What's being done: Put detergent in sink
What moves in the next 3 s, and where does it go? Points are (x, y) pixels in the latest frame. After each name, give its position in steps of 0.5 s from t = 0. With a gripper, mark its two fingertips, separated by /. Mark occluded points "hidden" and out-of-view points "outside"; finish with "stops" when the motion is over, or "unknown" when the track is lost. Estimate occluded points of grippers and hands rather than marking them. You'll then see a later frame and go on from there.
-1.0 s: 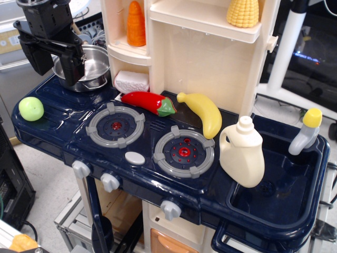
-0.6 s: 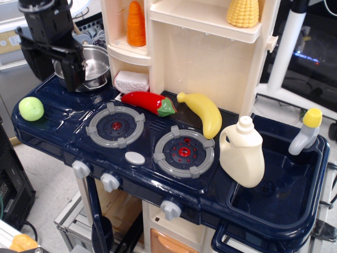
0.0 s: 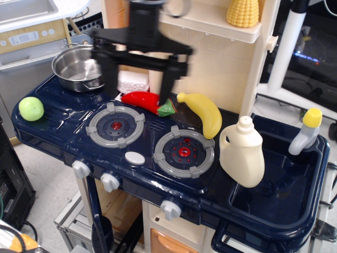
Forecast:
cream detergent jug: (242, 153) (242, 153) (242, 153) (242, 153) (242, 153) (270, 156) (307, 157)
black robot gripper: (111, 97)/(163, 104) (191, 101)/(239, 102) (215, 120)/(260, 114) (224, 135)/(266, 125) (237, 148)/(277, 133) (273, 155)/(298, 141) (317, 155)/(335, 138)

